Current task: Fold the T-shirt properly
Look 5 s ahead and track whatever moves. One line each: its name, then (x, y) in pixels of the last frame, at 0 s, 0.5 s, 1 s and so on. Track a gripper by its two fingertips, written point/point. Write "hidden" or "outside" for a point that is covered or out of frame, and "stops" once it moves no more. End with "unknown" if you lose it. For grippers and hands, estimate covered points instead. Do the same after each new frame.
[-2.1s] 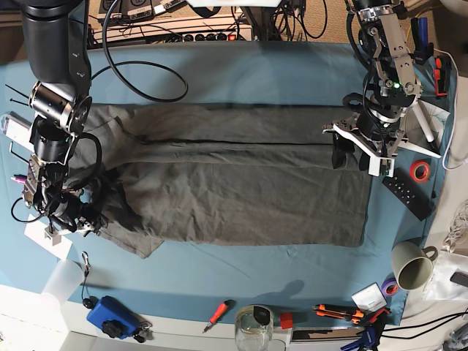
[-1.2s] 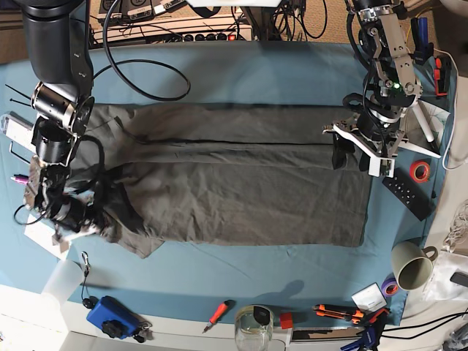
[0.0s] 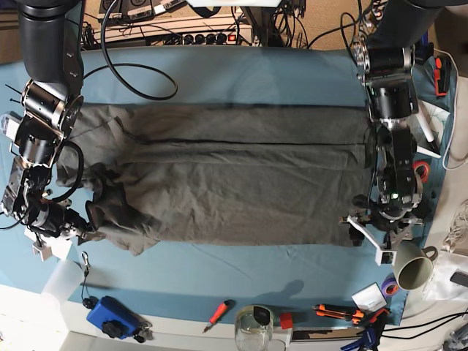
dark grey T-shirt: (216, 175) (216, 175) (216, 175) (215, 175) (209, 178) (207, 170) (207, 162) (205, 158) (203, 154) (201, 151) (198, 147)
robot's left gripper: (383, 248)/(357, 247) (367, 230)/(346, 230) (349, 231)/(346, 231) (354, 227)/(352, 227) (355, 235)/(353, 235) (353, 221)/(352, 220) (352, 216)/(351, 216) (350, 201)/(348, 200) (350, 197)/(348, 196) (349, 181)/(347, 181) (349, 163)/(347, 162)
robot's right gripper: (88, 225)/(87, 224) (87, 225)/(87, 224) (87, 225)/(87, 224) (88, 237)/(87, 236) (57, 257)/(56, 257) (46, 244)/(45, 244) (53, 228)/(52, 228) (44, 216)/(43, 215) (50, 194)/(49, 194) (39, 183)/(39, 183) (44, 163)/(43, 163)

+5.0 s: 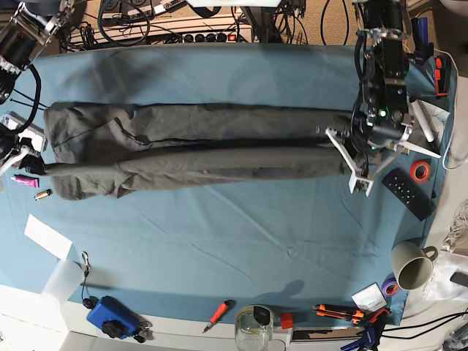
dark grey T-shirt: (198, 147) (198, 147) (197, 147) (197, 146) (197, 146) (197, 146) (197, 147) (197, 146) (195, 145) (183, 146) (165, 147)
robot's left gripper: (349, 163)/(347, 162) (350, 158)/(348, 158) (352, 153)/(351, 153) (365, 153)/(350, 150) (377, 165)/(348, 157) (372, 155)/(344, 152) (364, 152)/(339, 151) (348, 149)/(346, 149) (347, 160)/(344, 159) (297, 162)/(294, 161) (208, 177)/(206, 174)
robot's right gripper: (44, 163)/(43, 163) (46, 148)/(45, 148) (41, 141)/(40, 141) (45, 141)/(38, 140) (51, 149)/(45, 149) (50, 148)/(44, 147) stops

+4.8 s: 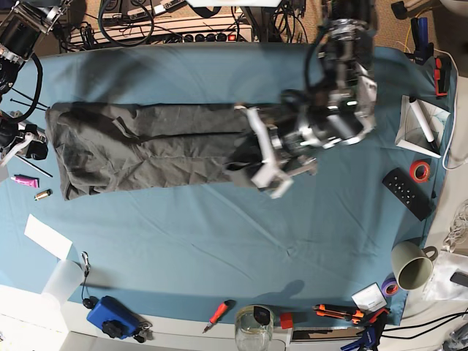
dark grey T-shirt: (173, 147) (154, 148) (151, 148) (150, 148) stops
robot's left gripper: (238, 164)/(235, 162) (175, 167)/(172, 164) (164, 171)/(162, 168) (160, 182)/(158, 179) (139, 171)/(136, 166) (148, 180)/(140, 167) (169, 183)/(168, 183) (218, 188)/(217, 187) (234, 176)/(234, 176) (260, 170)/(260, 170) (255, 145)/(255, 144)
robot's right gripper: (48, 149)/(41, 148) (47, 148)/(40, 147) (45, 145)/(38, 145) (43, 145)/(36, 145) (43, 145)/(36, 145) (43, 145)/(35, 144) (43, 145)/(35, 144) (42, 148)/(35, 147) (40, 156)/(33, 155) (41, 156)/(29, 155) (43, 170)/(32, 166)

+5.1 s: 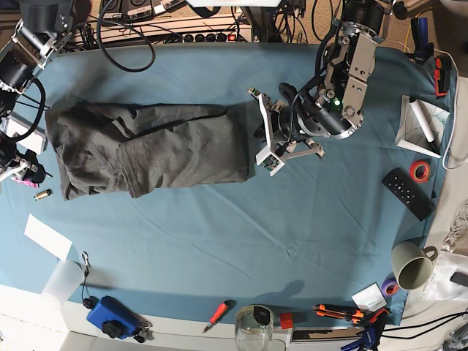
dark grey T-shirt: (147, 148) (148, 148) (149, 148) (143, 149) (140, 150) stops
robot's right gripper: (45, 173)/(35, 168) (74, 157)/(63, 153) (86, 151)/(85, 151) (65, 156)/(64, 156) (71, 173)/(70, 173) (67, 188)/(66, 188) (57, 169)/(56, 169) (55, 163)/(44, 162) (46, 164)/(36, 162) (61, 166)/(53, 161) (71, 155)/(64, 150)

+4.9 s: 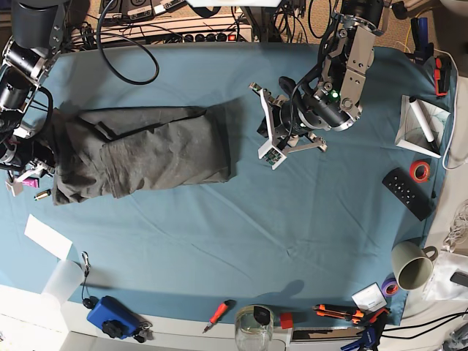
dark grey T-shirt: (136, 151) (140, 151) (139, 152) (139, 155) (154, 154) (162, 154) (170, 154) (176, 154) (176, 154) (180, 147) (189, 137)
robot's left gripper: (259, 134)/(258, 134) (259, 134)/(258, 134) (259, 135)/(258, 134) (268, 131)/(268, 131) (295, 121)/(295, 121) (296, 117)/(295, 117) (296, 117)/(295, 117) (297, 118)/(297, 118) (296, 115)/(296, 115) (296, 130)/(295, 129) (290, 139)/(289, 139)
robot's right gripper: (67, 157)/(59, 152) (79, 156)/(78, 155) (75, 172)/(74, 171) (65, 201)/(64, 201) (118, 189)/(117, 190) (175, 162)/(174, 163) (206, 149)/(205, 150) (229, 158)/(226, 165) (147, 212)/(144, 214) (145, 183)/(144, 183) (195, 137)/(195, 137)

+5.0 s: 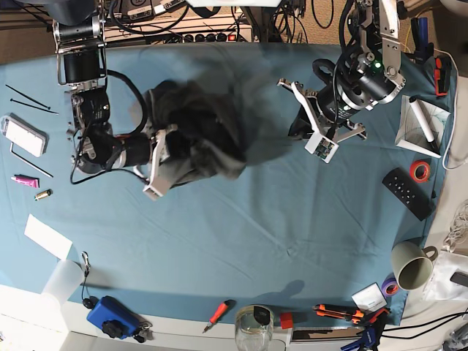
dark grey T-shirt: (189, 137) (190, 139) (189, 142) (189, 144) (189, 146) (191, 148) (193, 148) stops
robot's left gripper: (290, 139)/(289, 139) (279, 136)/(278, 135) (247, 142)/(247, 142) (198, 128)/(198, 128) (200, 129)/(200, 128) (214, 146)/(214, 145) (215, 146)/(214, 146) (225, 167)/(224, 167) (279, 196)/(278, 196) (303, 182)/(302, 182) (340, 154)/(340, 154)
robot's right gripper: (195, 137)/(195, 137) (169, 165)/(168, 165) (164, 191)/(163, 192) (124, 211)/(124, 211) (127, 206)/(126, 206) (156, 186)/(156, 186) (170, 162)/(170, 162) (165, 184)/(165, 184) (191, 160)/(191, 160) (197, 153)/(197, 153) (146, 176)/(146, 176)

